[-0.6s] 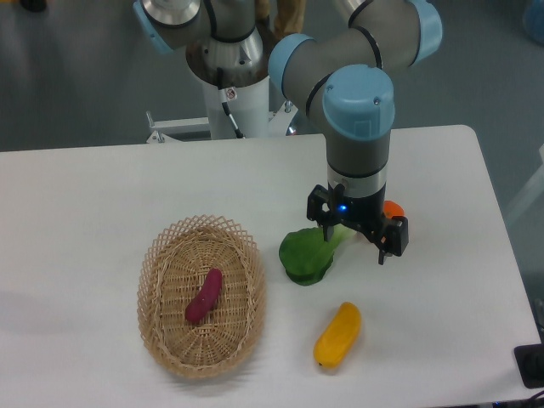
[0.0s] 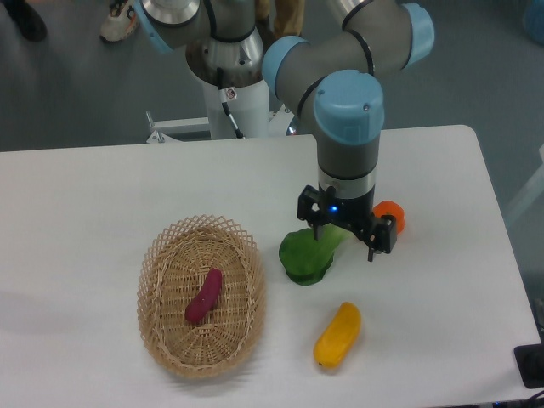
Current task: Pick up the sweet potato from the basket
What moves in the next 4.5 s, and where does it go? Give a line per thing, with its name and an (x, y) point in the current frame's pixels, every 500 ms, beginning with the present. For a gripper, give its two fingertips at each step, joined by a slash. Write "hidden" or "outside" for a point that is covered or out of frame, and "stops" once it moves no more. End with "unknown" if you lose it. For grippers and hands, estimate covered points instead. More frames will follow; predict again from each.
purple sweet potato: (204, 297) (204, 297) (204, 297) (204, 297) (204, 297) (204, 297) (205, 296) (241, 286) (347, 243) (409, 213)
gripper: (370, 258)/(321, 237) (314, 261)/(263, 249) (250, 296)/(205, 280) (230, 303)/(188, 285) (218, 303)/(178, 284) (213, 305)/(191, 294) (207, 303)/(197, 297) (246, 295)/(235, 289) (359, 251)/(346, 245) (426, 219)/(413, 213)

